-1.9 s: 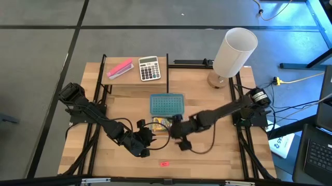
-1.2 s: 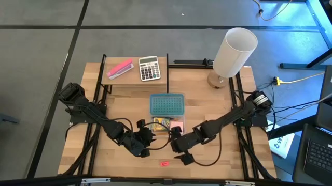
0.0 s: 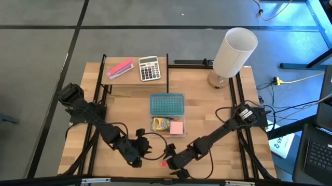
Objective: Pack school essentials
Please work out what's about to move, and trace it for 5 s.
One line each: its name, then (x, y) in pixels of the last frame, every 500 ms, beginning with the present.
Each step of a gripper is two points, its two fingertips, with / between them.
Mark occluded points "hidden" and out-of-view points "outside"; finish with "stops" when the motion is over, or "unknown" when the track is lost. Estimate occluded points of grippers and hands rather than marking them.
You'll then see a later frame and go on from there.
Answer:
robot's left gripper: (152, 148)/(152, 151) (149, 153)/(149, 156) stops
robot's right gripper: (169, 173)/(163, 159) (166, 171)/(162, 157) (166, 169)/(162, 158) (165, 167)/(163, 160) (165, 166)/(163, 161) (165, 166)/(164, 162) (165, 166)/(164, 162) (165, 162)/(164, 157) (167, 164)/(166, 160) stops

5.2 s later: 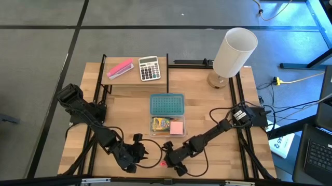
pink eraser: (164, 164) (164, 164) (164, 164) (164, 161) (163, 152) (159, 141) (158, 134) stops
robot's left gripper: (148, 155)/(147, 158) (148, 155)/(147, 158) (148, 155)/(147, 158) (148, 155)/(147, 158) (147, 155)/(147, 159) (148, 154)/(147, 158) (150, 149)/(150, 153) (153, 138)/(153, 141) (154, 134)/(155, 137) stops
robot's right gripper: (167, 166)/(164, 159) (166, 164)/(164, 160) (165, 164)/(164, 161) (165, 164)/(164, 161) (164, 152)/(163, 149) (160, 143)/(159, 140) (160, 134)/(159, 131) stops

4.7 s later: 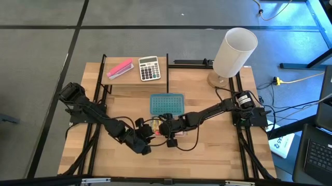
robot's left gripper: (154, 134)/(155, 137) (154, 134)/(155, 137) (154, 134)/(155, 137) (153, 129)/(154, 131) (148, 116)/(148, 117) (145, 103)/(145, 103) (143, 105)/(143, 105) (146, 102)/(146, 102) (147, 102)/(147, 102) (150, 102)/(150, 102) (152, 102)/(152, 102)
robot's right gripper: (161, 134)/(161, 131) (162, 135)/(161, 129) (167, 130)/(167, 128) (177, 113)/(177, 112) (187, 98)/(187, 98) (191, 94)/(191, 94) (188, 97)/(188, 97) (186, 93)/(186, 93) (183, 94)/(183, 94) stops

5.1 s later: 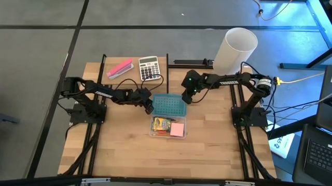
robot's left gripper: (153, 102)/(153, 102) (153, 103)/(153, 103) (153, 103)/(153, 103) (153, 104)/(153, 104) (149, 106)/(149, 106) (145, 119)/(145, 119) (146, 119)/(148, 120) (149, 118)/(151, 119) (144, 114)/(146, 115) (148, 120)/(151, 121) (149, 122)/(152, 123)
robot's right gripper: (182, 95)/(182, 95) (181, 97)/(181, 97) (179, 95)/(179, 95) (187, 100)/(187, 100) stops

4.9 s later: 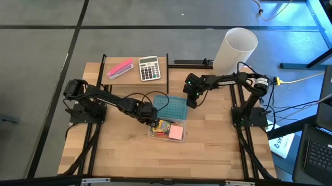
pink eraser: (161, 134) (160, 134) (160, 134) (156, 138) (155, 138) (154, 139) (155, 136) (156, 134) stops
clear pencil case with teal lid: (168, 118) (168, 118) (169, 119) (170, 124) (170, 125) (169, 126) (167, 124) stops
yellow crayon box: (161, 126) (161, 126) (161, 126) (159, 131) (159, 132) (158, 132) (159, 130) (159, 128) stops
pink sticky note pad: (176, 132) (175, 132) (175, 133) (172, 140) (171, 142) (170, 142) (170, 139) stops
robot's right gripper: (187, 101)/(187, 101) (186, 101)/(186, 101) (186, 101)/(186, 101) (185, 105)/(186, 104) (188, 111)/(188, 111) (184, 113)/(184, 113) (179, 112)/(179, 112) (176, 114)/(176, 114) stops

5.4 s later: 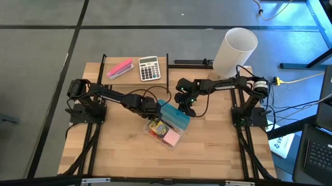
clear pencil case with teal lid: (167, 123) (167, 123) (167, 123) (167, 124) (167, 124) (165, 126) (164, 128) (164, 129) stops
robot's left gripper: (149, 115)/(152, 116) (146, 113)/(149, 115) (157, 100)/(160, 102) (161, 92)/(164, 94) (162, 98)/(165, 100) (160, 97)/(163, 99) (151, 89)/(154, 91) (147, 98)/(150, 101) (144, 107)/(146, 110) (142, 109)/(143, 113) (142, 109)/(143, 113)
robot's right gripper: (177, 115)/(177, 114) (177, 114)/(177, 114) (177, 114)/(177, 114) (177, 113)/(177, 113) (177, 112)/(177, 112) (174, 111)/(174, 111) (171, 119)/(171, 118) (167, 123)/(167, 122) (162, 129)/(162, 129) (159, 133)/(159, 133) (159, 132)/(159, 132)

